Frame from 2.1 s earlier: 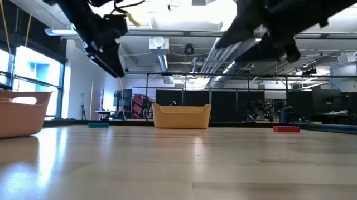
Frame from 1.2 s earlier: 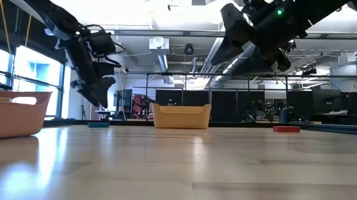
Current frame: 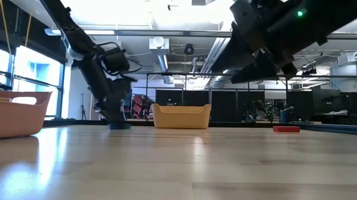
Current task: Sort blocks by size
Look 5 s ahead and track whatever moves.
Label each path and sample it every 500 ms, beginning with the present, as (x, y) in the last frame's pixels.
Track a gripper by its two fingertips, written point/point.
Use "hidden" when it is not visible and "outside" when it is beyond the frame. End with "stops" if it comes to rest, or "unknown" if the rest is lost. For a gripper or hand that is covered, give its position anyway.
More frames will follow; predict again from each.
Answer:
teal block: (120, 126) (165, 53) hidden hidden hidden hidden hidden hidden hidden hidden hidden
robot's left gripper: (116, 130)/(117, 130) (176, 70)/(175, 68) outside outside outside (181, 18)/(174, 3) (178, 25)/(171, 10) (178, 25)/(170, 10) (180, 32)/(175, 19) (180, 47)/(177, 36) (181, 48)/(178, 40)
robot's right gripper: (213, 70)/(231, 80) outside/(218, 12) outside outside outside outside outside outside (356, 53)/outside (293, 114)/(304, 110) (278, 123)/(283, 122)

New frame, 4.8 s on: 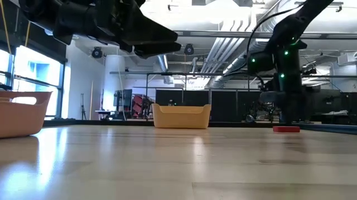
red block: (286, 129) (282, 129) (275, 130) (275, 130) (272, 127) (270, 125) (285, 86) hidden hidden hidden hidden
robot's left gripper: (181, 47)/(178, 39) (178, 41)/(173, 28) (176, 32)/(167, 18) (178, 41)/(172, 29) (175, 46)/(168, 36) (175, 46)/(168, 35) (175, 45)/(168, 35) (175, 43)/(167, 31) (171, 37)/(160, 23) (177, 37)/(170, 22) (148, 60)/(148, 55)
robot's right gripper: (289, 123)/(297, 121) (272, 125)/(274, 125) (252, 114)/(252, 115) (269, 118)/(266, 117) (276, 128)/(268, 124) (275, 134)/(272, 133) (267, 101)/(267, 106) outside outside outside (221, 66)/(221, 80)

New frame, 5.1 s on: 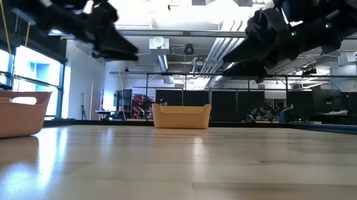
robot's left gripper: (140, 58)/(140, 52) (109, 45)/(106, 36) (97, 45)/(92, 35) (94, 53)/(89, 45) (93, 59)/(87, 52) (95, 54)/(86, 47) (96, 60)/(87, 53) (96, 60)/(87, 53) (96, 61)/(87, 52) (88, 46)/(74, 36) (89, 46)/(75, 37)
robot's right gripper: (222, 61)/(222, 74) (260, 47)/(252, 60) (275, 46)/(272, 50) (284, 46)/(284, 47) (290, 47)/(290, 47) stops

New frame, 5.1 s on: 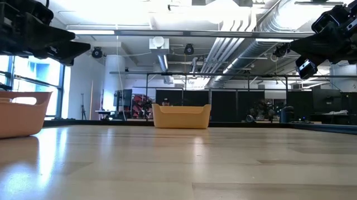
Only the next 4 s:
robot's right gripper: (290, 46)/(290, 47) (289, 47)/(289, 47) (280, 50)/(280, 50) stops

